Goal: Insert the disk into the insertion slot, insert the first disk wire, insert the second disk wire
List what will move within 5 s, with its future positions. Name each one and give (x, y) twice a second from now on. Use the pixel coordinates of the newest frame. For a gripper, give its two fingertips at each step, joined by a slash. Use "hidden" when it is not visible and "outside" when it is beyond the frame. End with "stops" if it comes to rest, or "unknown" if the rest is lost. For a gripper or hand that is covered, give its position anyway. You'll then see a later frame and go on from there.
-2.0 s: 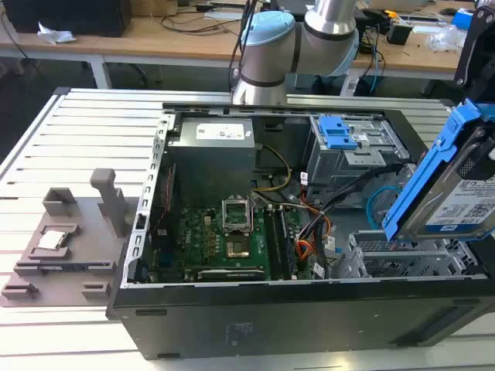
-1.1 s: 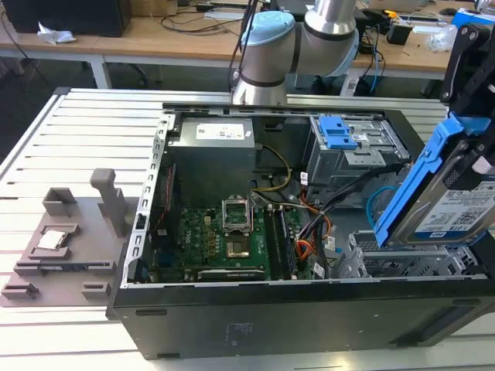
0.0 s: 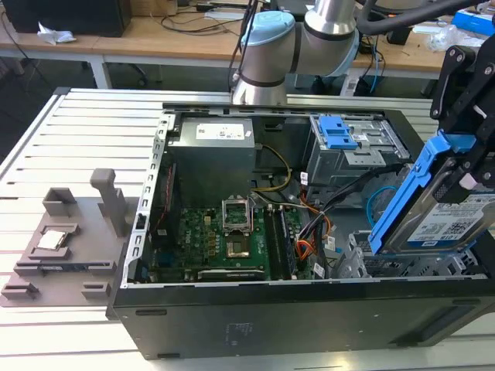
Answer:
hard disk in blue caddy: (454, 196) (452, 199) (449, 202) (445, 206) (442, 206) (436, 198) (434, 199) (432, 202) (429, 207) (426, 213) (423, 217)
gripper: (429, 172)/(443, 194) (427, 176)/(440, 198) (424, 179)/(437, 201) (421, 184)/(433, 206) (416, 182)/(428, 204) (410, 173)/(422, 193) (408, 175)/(419, 195) (408, 178)/(419, 198) (405, 183)/(416, 203) (402, 188)/(412, 208) (399, 193)/(409, 213)

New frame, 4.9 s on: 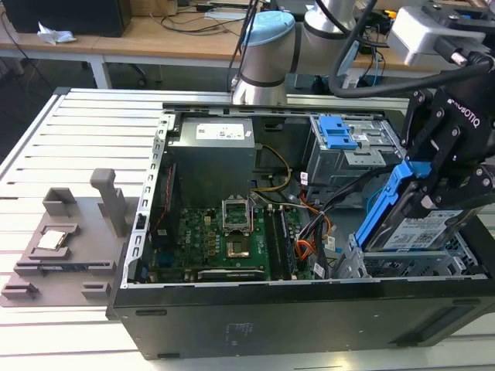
hard disk in blue caddy: (423, 216) (420, 221) (417, 225) (416, 226) (404, 240) (385, 263) stops
gripper: (399, 192)/(409, 212) (397, 196)/(407, 216) (395, 199)/(404, 219) (394, 201)/(403, 221) (393, 200)/(404, 222) (393, 198)/(404, 223) (397, 209)/(399, 213) (398, 211)/(398, 211) (400, 211)/(400, 211) (406, 210)/(407, 211) (408, 214)/(408, 214)

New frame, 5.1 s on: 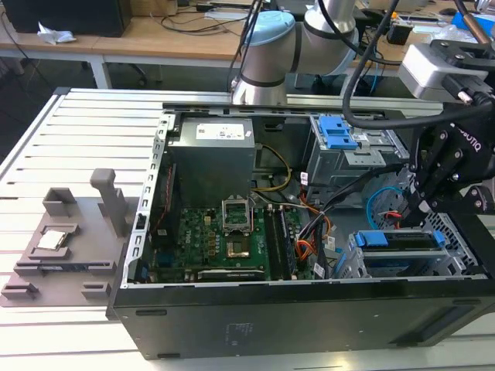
gripper: (409, 214)/(409, 214) (409, 214)/(409, 215) (409, 214)/(410, 215) (409, 214)/(410, 215) (407, 209)/(412, 220) (411, 205)/(418, 220) (423, 201)/(431, 215) (430, 200)/(438, 214) (430, 203)/(438, 217) (429, 206)/(437, 220) (428, 208)/(435, 222)

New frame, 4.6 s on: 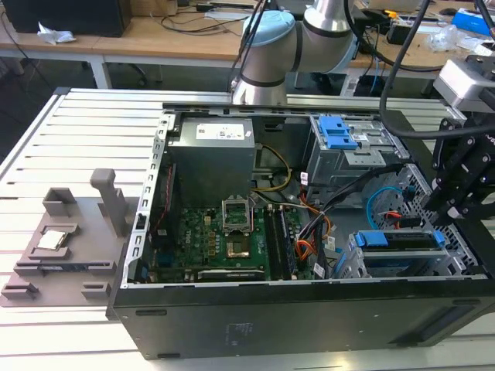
gripper: (429, 207)/(436, 220) (427, 208)/(435, 222) (418, 210)/(425, 223) (411, 212)/(417, 226) (403, 214)/(409, 228) (403, 216)/(408, 227) (404, 220)/(406, 224) (407, 222)/(408, 227) (413, 223)/(415, 227) stops

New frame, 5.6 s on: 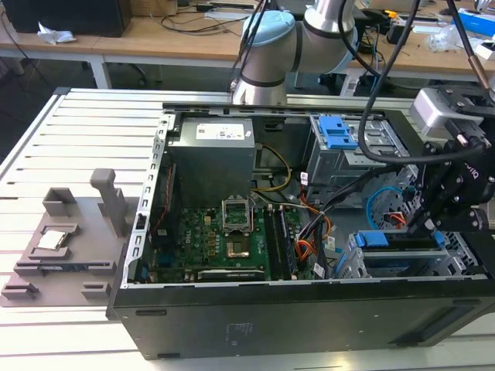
gripper: (414, 226)/(415, 230) (414, 228)/(415, 232) (413, 228)/(415, 232) (413, 225)/(417, 234) (421, 213)/(425, 222) (431, 204)/(431, 204) (434, 200)/(434, 200) (434, 200)/(434, 200) (433, 198)/(435, 202) (430, 193)/(439, 207) (414, 181)/(422, 193)

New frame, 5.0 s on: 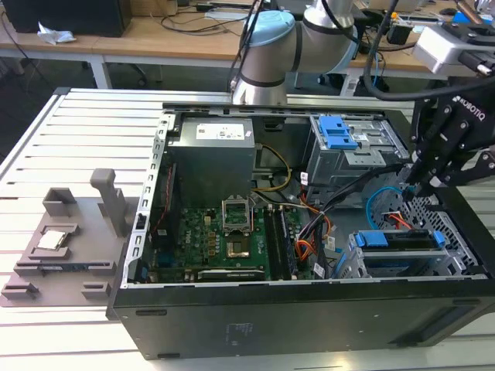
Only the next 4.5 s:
blue SATA data cable: (384, 202) (384, 201) (384, 201) (384, 200) (385, 202) (386, 206) (388, 210) stops
gripper: (414, 181)/(422, 193) (401, 184)/(410, 196) (399, 186)/(408, 199) (402, 191)/(405, 194) (402, 192)/(405, 195) (409, 205)/(411, 209) (411, 210)/(414, 214) stops

